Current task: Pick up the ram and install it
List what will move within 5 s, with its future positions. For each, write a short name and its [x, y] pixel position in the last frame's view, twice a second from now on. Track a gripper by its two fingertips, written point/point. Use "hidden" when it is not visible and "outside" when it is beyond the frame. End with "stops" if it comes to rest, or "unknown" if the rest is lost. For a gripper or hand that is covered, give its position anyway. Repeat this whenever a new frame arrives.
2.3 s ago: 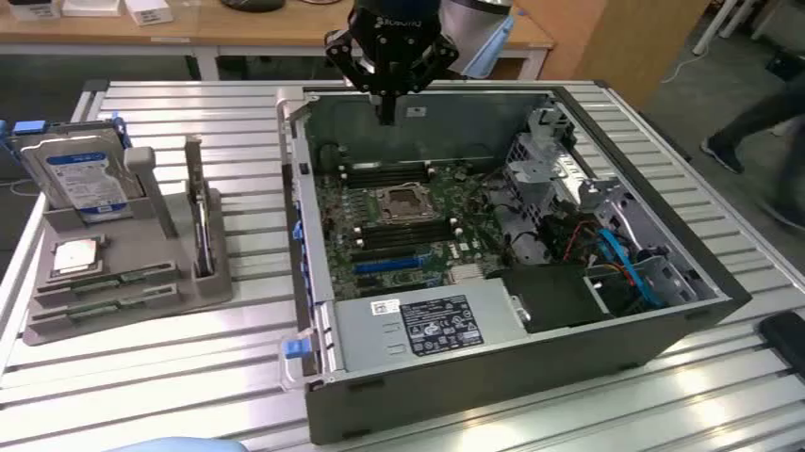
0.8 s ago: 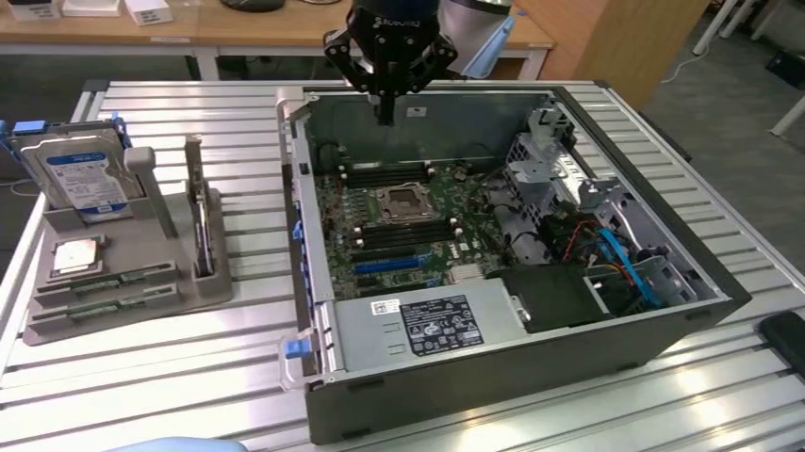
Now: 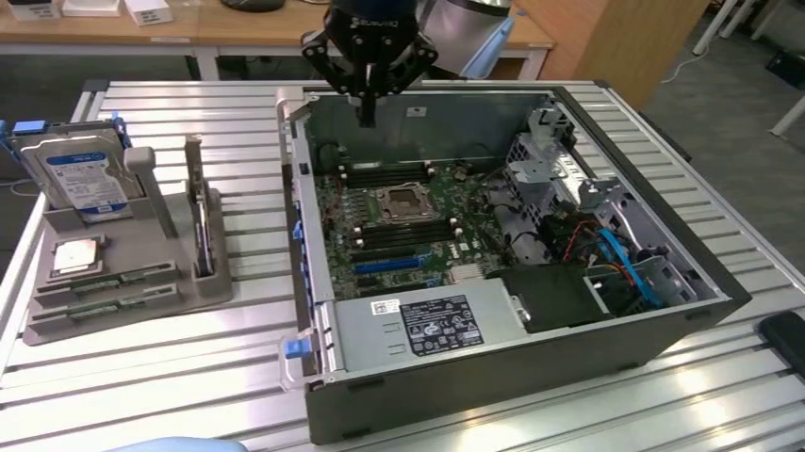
gripper: [363, 123]/[362, 123] [346, 125]/[346, 125] [326, 127]/[325, 127] [304, 128]/[304, 128] [282, 130]/[282, 130] [259, 131]/[259, 131] [236, 133]/[235, 133] [212, 135]/[211, 135] [187, 137]/[187, 137] [162, 139]/[162, 139] [136, 141]/[136, 141]

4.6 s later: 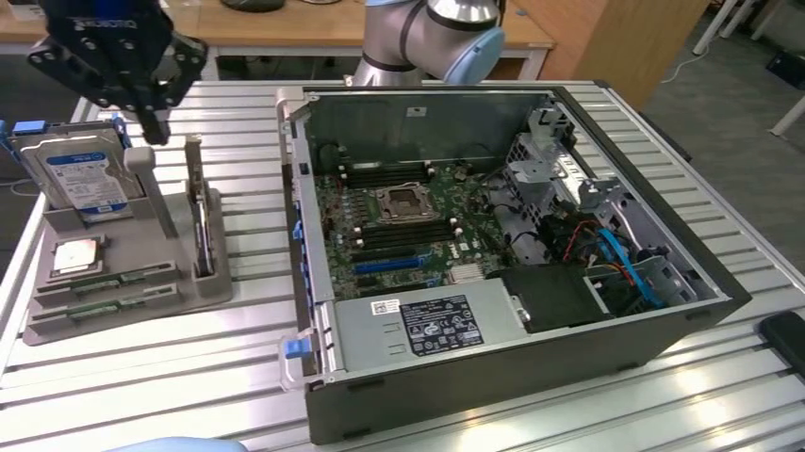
gripper: [157, 139]/[157, 139] [131, 141]/[131, 141] [104, 143]/[104, 143] [77, 145]/[77, 145] [48, 148]/[48, 148] [37, 149]/[37, 149] [36, 149]/[36, 149] stops

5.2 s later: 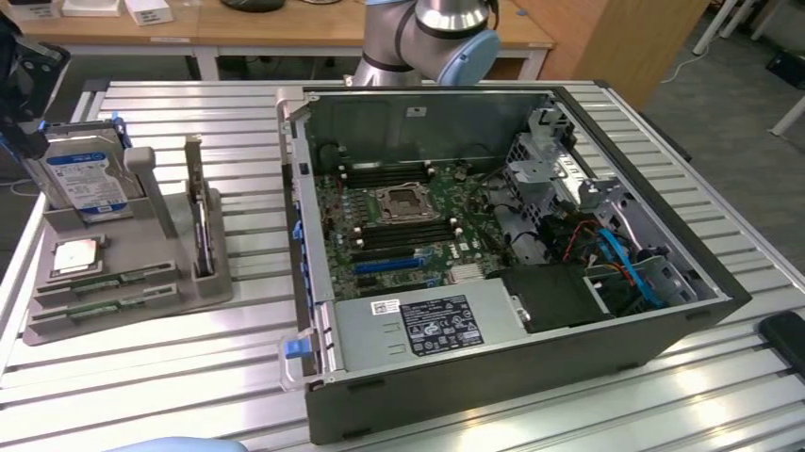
gripper: [32, 153]/[32, 153] [37, 160]/[37, 160] [42, 168]/[42, 168] [47, 175]/[47, 175] [52, 182]/[51, 182] [56, 189]/[56, 189] [60, 195]/[60, 195] [65, 202]/[64, 202] stops

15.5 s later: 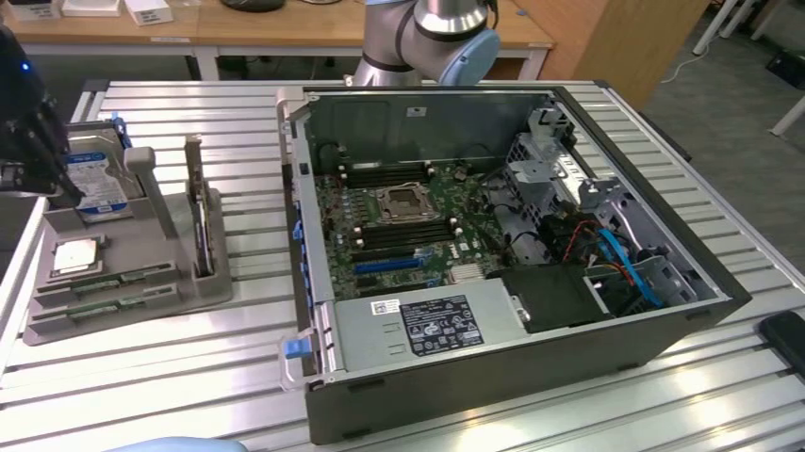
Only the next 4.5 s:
gripper: [65, 203]/[65, 203] [65, 203]/[65, 203] [64, 205]/[64, 205] [63, 209]/[63, 209] [63, 209]/[63, 209] [63, 209]/[63, 209] [63, 209]/[63, 209] [64, 205]/[63, 214] [64, 200]/[62, 218] [65, 204]/[64, 222]

